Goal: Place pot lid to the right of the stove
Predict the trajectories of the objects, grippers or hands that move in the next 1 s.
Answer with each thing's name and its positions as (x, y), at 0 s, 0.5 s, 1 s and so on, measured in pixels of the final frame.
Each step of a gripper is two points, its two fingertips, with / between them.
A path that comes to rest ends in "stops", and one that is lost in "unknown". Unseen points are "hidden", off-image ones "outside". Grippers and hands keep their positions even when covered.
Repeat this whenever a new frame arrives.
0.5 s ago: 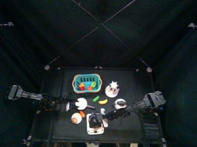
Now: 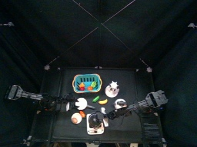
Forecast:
dark translucent pot lid: (95, 120) (102, 117) (113, 120)
robot's right gripper: (96, 122)/(95, 117) (106, 122)/(106, 117) (114, 121)/(114, 117)

